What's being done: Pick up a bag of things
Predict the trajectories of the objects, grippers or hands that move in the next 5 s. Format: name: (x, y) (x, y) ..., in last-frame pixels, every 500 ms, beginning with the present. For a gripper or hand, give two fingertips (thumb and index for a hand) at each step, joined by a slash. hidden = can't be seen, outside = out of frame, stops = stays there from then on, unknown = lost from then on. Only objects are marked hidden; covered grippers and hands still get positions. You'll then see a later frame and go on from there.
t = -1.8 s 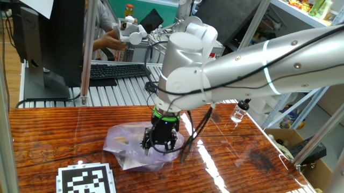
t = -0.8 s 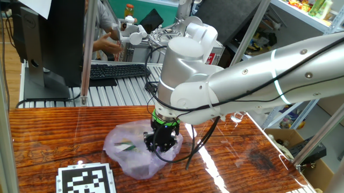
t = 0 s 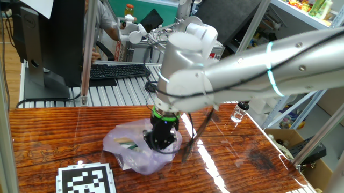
translucent purple plastic bag of items: (142, 146) (142, 145) (142, 143) (143, 142) (144, 142) (145, 141) (146, 141) (146, 140) (147, 139) (149, 138) (150, 137)
human hand on the right: (124, 25)/(135, 20) (124, 22)/(134, 16) (124, 17)/(135, 12) (125, 13)/(135, 8) (127, 10)/(137, 5) (128, 9)/(137, 3) (128, 7)/(138, 2) (130, 5)/(139, 1) (131, 5)/(139, 1) stops
gripper: (153, 155)/(153, 155) (153, 146)/(153, 146) (154, 133)/(154, 133) (157, 126)/(157, 126) (160, 123)/(160, 123) (162, 119)/(162, 119) (166, 116)/(166, 116) (169, 114)/(169, 114) (172, 112)/(172, 112) (176, 109)/(176, 109) (179, 106)/(179, 106)

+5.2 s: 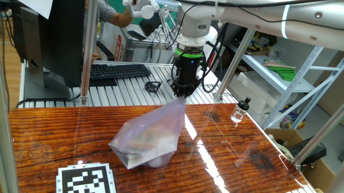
translucent purple plastic bag of items: (151, 136) (152, 135) (153, 133) (153, 132) (157, 133) (162, 133) (166, 134) (169, 135) stops
human hand on the right: (133, 4)/(139, 1) (134, 3)/(140, 1) (135, 3)/(142, 1) (135, 3)/(142, 1) (137, 3)/(144, 1) stops
gripper: (180, 106)/(180, 106) (184, 104)/(184, 104) (187, 104)/(187, 104) (189, 103)/(189, 103) (193, 104)/(193, 104) (198, 104)/(198, 104) (201, 104)/(201, 104) (204, 105)/(204, 105) stops

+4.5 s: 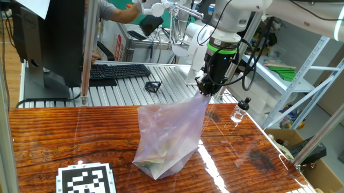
translucent purple plastic bag of items: (170, 135) (170, 135) (170, 135) (170, 135) (170, 135) (170, 135) (171, 135) (172, 134) (176, 132) (178, 130) (181, 130)
human hand on the right: (140, 4)/(148, 1) (138, 4)/(146, 1) (135, 12)/(145, 8) (137, 20)/(147, 16) (140, 25)/(150, 21) (141, 27)/(151, 23) (141, 26)/(151, 22) (143, 24)/(152, 20) (143, 22)/(153, 18) (144, 20)/(154, 16) (144, 18)/(154, 14)
gripper: (204, 105)/(204, 105) (204, 105)/(204, 105) (204, 104)/(204, 104) (204, 105)/(204, 105) (204, 105)/(204, 105) (203, 104)/(203, 104) (205, 103)/(205, 103) (209, 99)/(209, 99) (211, 95)/(211, 95) (213, 90)/(213, 90) (214, 87)/(214, 87)

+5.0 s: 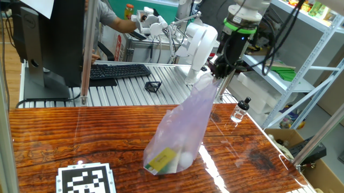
translucent purple plastic bag of items: (181, 130) (183, 125) (185, 121) (186, 120) (187, 119) (189, 120) (190, 126) (190, 126) (189, 123) (188, 120) (188, 120)
human hand on the right: (144, 18)/(154, 14) (143, 13)/(153, 10) (143, 12)/(153, 8) (143, 11)/(153, 6) stops
gripper: (214, 87)/(214, 87) (215, 77)/(215, 77) (217, 72)/(217, 72) (215, 76)/(215, 76) (219, 63)/(219, 63) (220, 62)/(220, 62) (218, 70)/(218, 70) (218, 69)/(218, 69) (220, 64)/(220, 64) (221, 60)/(221, 60) (219, 66)/(219, 66)

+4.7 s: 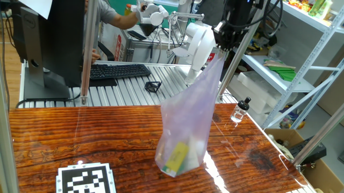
translucent purple plastic bag of items: (188, 119) (188, 121) (188, 124) (184, 124) (178, 123) (178, 125) (179, 127) (179, 130) (178, 132) (178, 134) (179, 136)
human hand on the right: (144, 8)/(154, 4) (144, 8)/(154, 4) (144, 8)/(154, 4) (143, 8)/(154, 4) (143, 9)/(153, 4) (143, 9)/(153, 5) (142, 11)/(152, 6) (141, 12)/(151, 8) (140, 15)/(150, 11) (140, 17)/(150, 12) (139, 19)/(149, 15)
gripper: (221, 62)/(221, 62) (219, 67)/(219, 67) (219, 66)/(219, 66) (218, 61)/(223, 61) (212, 63)/(228, 61) (210, 64)/(228, 62) (207, 67)/(226, 65) (203, 70)/(222, 68) (200, 76)/(219, 73) (197, 78)/(215, 76) (194, 85)/(213, 83)

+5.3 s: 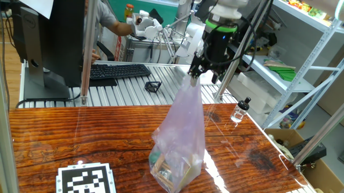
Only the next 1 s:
human hand on the left: (95, 50)/(100, 57) (114, 57)/(123, 52) (127, 63)/(134, 64)
gripper: (192, 88)/(211, 86) (189, 93)/(208, 91) (188, 98)/(207, 96)

